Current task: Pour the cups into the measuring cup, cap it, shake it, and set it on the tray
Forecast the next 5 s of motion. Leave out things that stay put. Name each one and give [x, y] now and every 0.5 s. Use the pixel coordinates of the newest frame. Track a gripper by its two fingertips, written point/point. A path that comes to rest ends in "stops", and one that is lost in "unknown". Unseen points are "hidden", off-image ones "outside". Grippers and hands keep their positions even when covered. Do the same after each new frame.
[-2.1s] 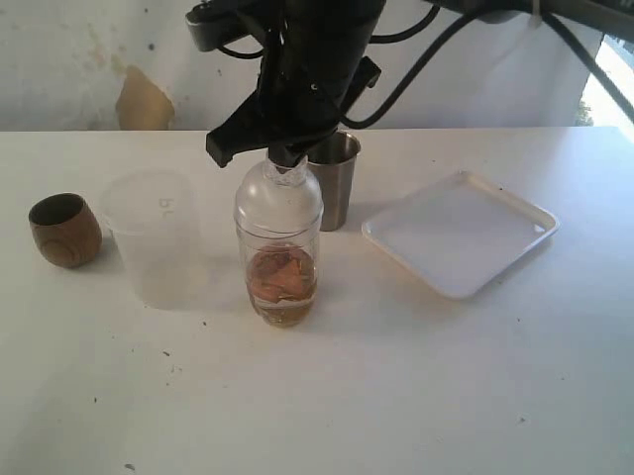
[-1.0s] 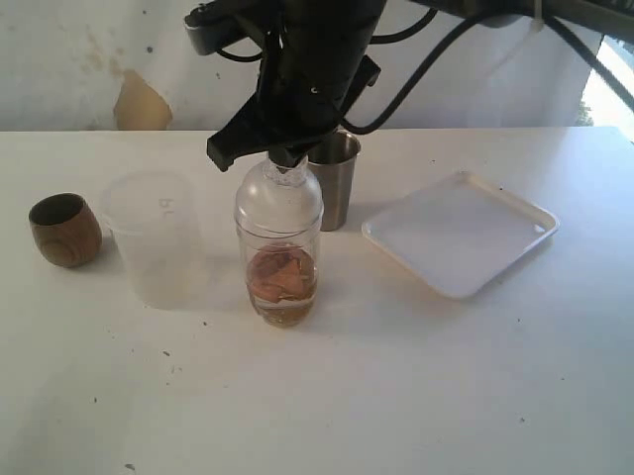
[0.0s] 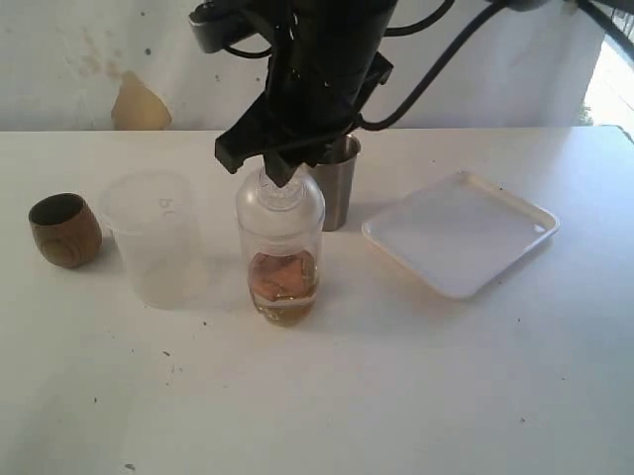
clear domed shaker lid: [280, 207] [320, 261] [368, 324] [379, 284] [377, 285] [386, 281] [402, 281] [410, 275] [393, 266] [378, 265] [369, 278]
robot's right gripper: [275, 179]/[306, 159] [267, 158]/[301, 139] [327, 145]/[362, 127] [409, 235]/[458, 205] [363, 288]/[403, 262] [392, 288]/[392, 288] [396, 355]/[444, 336] [379, 312]/[424, 294] [422, 278]/[457, 261] [384, 275]/[417, 255] [376, 265]/[398, 232]

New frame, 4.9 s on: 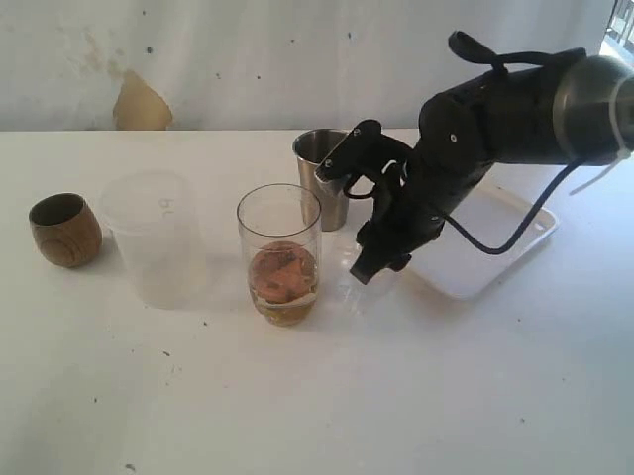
clear domed shaker lid: [368, 280] [375, 271] [365, 264] [347, 251] [330, 240] [320, 235] [321, 235] [330, 236] [334, 237] [328, 237] [320, 237]
clear shaker cup with amber liquid and brown pieces: [280, 255] [280, 255] [280, 255] [283, 254] [286, 252] [288, 252] [288, 252] [288, 252] [286, 254] [279, 261] [258, 279]
robot's right gripper: [374, 264]/[401, 230] [393, 282]/[396, 278] [376, 251]/[385, 243] [345, 296]/[384, 277] [372, 279]/[373, 279] [371, 203]/[372, 202] [343, 135]/[396, 128] [301, 204]/[350, 200] [303, 213]/[332, 211] [320, 215]/[322, 215] [293, 233]/[296, 232]

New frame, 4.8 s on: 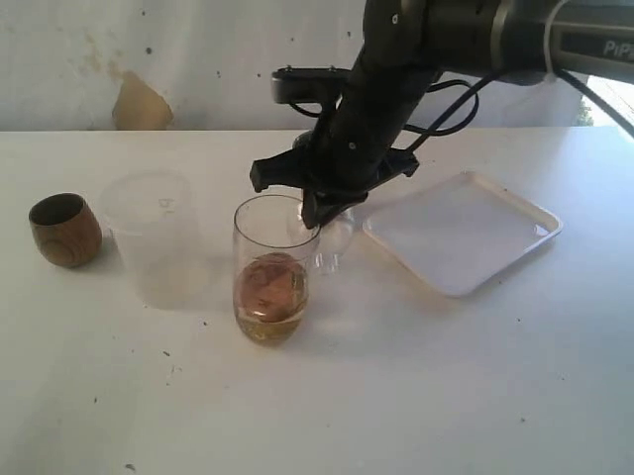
clear domed shaker lid: [322, 237] [317, 237] [326, 237] [332, 237] [334, 237] [328, 237] [323, 237] [322, 233] [325, 226] [343, 216] [386, 218]
clear shaker cup with amber liquid and brown pieces: [273, 269] [235, 295] [229, 280] [226, 273] stops
robot's right gripper: [309, 223]/[311, 222] [272, 244]/[274, 243] [236, 220]/[252, 217] [257, 181]/[294, 170] [358, 212]/[412, 193] [360, 235]/[413, 225] [327, 256]/[376, 249] [310, 263]/[355, 256] [308, 271]/[348, 264] [333, 272]/[370, 260] [409, 295]/[440, 266]

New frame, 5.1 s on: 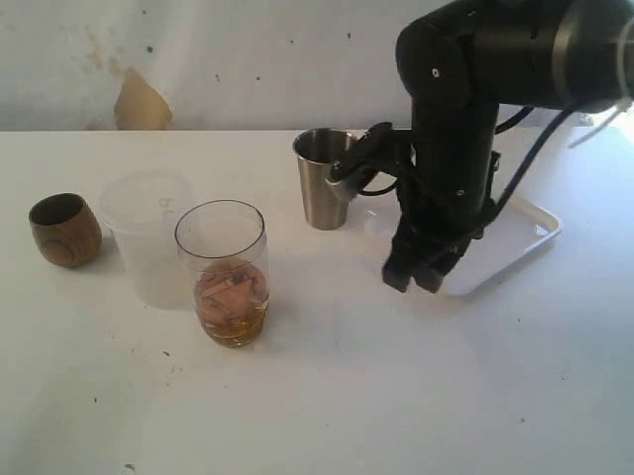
clear domed shaker lid: [396, 219] [495, 289] hidden hidden hidden [483, 359] [485, 360] [485, 360] [483, 356] [447, 282] [314, 226]
robot's right gripper: [431, 288]/[455, 253] [562, 267]/[529, 227] [563, 267]/[511, 248] [557, 293]/[491, 261] [573, 305]/[528, 238] [533, 361]/[587, 297] [469, 358]/[535, 324] [480, 339]/[538, 327] [470, 330]/[512, 322] [446, 288]/[489, 279] [289, 181]/[335, 177]

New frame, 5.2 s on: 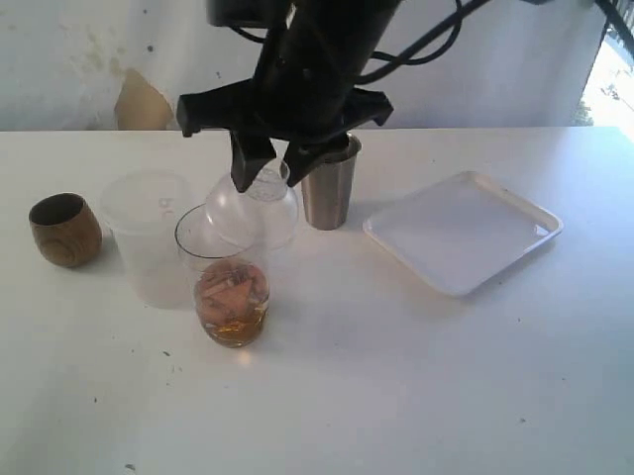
clear domed shaker lid: [252, 208] [281, 157] [386, 53] [393, 53] [400, 53] [403, 53] [404, 53] [412, 51] [419, 50] stops
robot's left gripper: outside outside outside outside outside outside outside outside [105, 127]/[155, 133] [156, 233]/[209, 237] [181, 254]/[214, 255]
robot's right gripper: [240, 185]/[288, 179] [253, 143]/[300, 137] [378, 12]/[434, 8] [400, 9]/[455, 7] [399, 9]/[455, 7] [399, 9]/[455, 7] [400, 10]/[455, 7] [406, 12]/[460, 7] [416, 10]/[471, 3] stops

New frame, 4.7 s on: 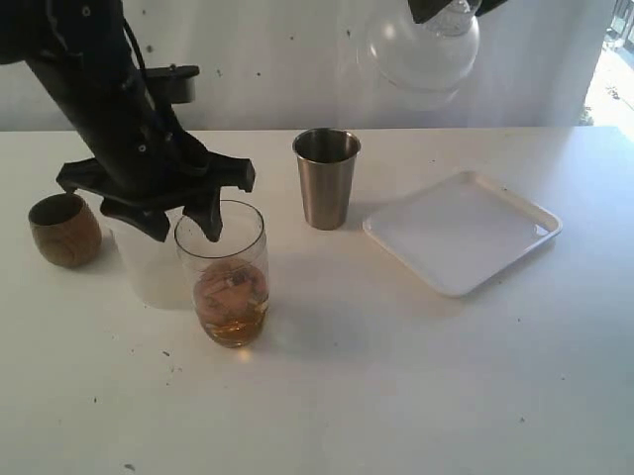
clear domed shaker lid: [420, 51] [420, 51] [420, 51] [420, 51] [420, 51] [420, 51] [410, 54] [361, 67] [338, 114] [315, 161] [292, 208]
clear shaker cup with amber liquid and brown pieces: [226, 273] [242, 276] [265, 271] [279, 279] [293, 296] stops
robot's left gripper: [170, 233]/[221, 234] [202, 252]/[211, 252] [221, 256]/[225, 256] [247, 246]/[251, 246] [257, 261]/[261, 262] [234, 248]/[294, 265] [204, 199]/[267, 224] [141, 53]/[142, 53] outside outside outside
robot's right gripper: [417, 10]/[472, 3] [417, 10]/[472, 3] [417, 10]/[472, 3] [417, 10]/[472, 3] [417, 10]/[472, 3] [417, 10]/[472, 3] [413, 11]/[468, 4] [357, 24]/[412, 28] [302, 143]/[357, 135] [265, 212]/[319, 193] [273, 187]/[324, 170]

